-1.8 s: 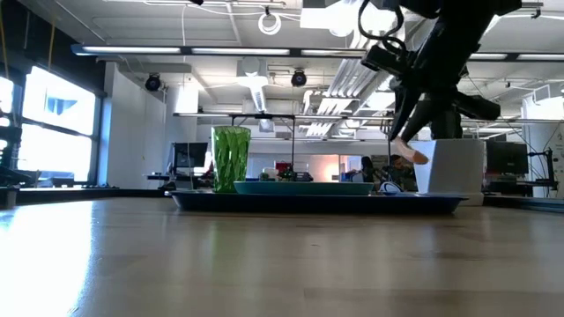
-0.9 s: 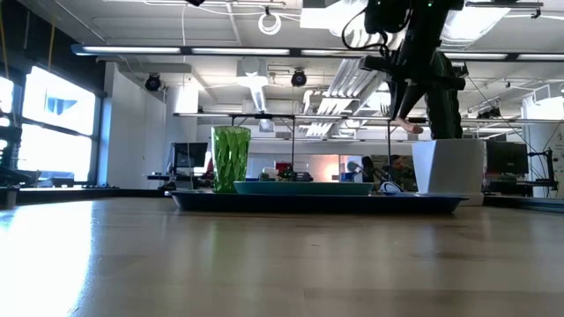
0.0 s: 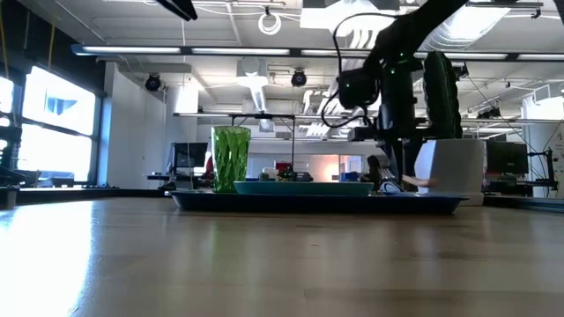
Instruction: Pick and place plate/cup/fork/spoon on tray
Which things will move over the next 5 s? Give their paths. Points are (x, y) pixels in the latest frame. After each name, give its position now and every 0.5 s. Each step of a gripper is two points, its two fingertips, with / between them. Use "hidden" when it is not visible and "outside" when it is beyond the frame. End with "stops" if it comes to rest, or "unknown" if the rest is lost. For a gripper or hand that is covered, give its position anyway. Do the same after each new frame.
robot's left gripper: (190, 20)/(196, 20) (189, 23)/(195, 23) (187, 25)/(193, 25) (187, 25)/(193, 25) (187, 25)/(193, 25) (187, 25)/(193, 25) (193, 26)/(197, 20) (181, 51)/(184, 43) (146, 63)/(148, 53) (144, 70)/(144, 58) (155, 85)/(153, 72)
robot's right gripper: (400, 179)/(402, 179) (403, 192)/(405, 192) (406, 203)/(409, 203) (404, 203)/(410, 203) (401, 203)/(413, 203) (392, 182)/(404, 183) (337, 124)/(346, 130) (279, 34)/(283, 46) (274, 4)/(277, 17) outside outside

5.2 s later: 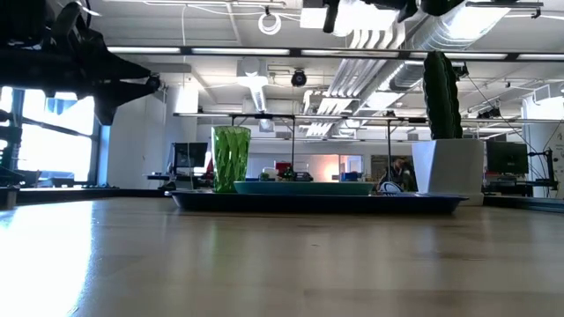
robot's right gripper: outside outside outside outside (416, 8)/(414, 17) (417, 62)/(415, 71) (423, 80)/(420, 89) (426, 98)/(423, 106) (427, 107)/(425, 115) stops

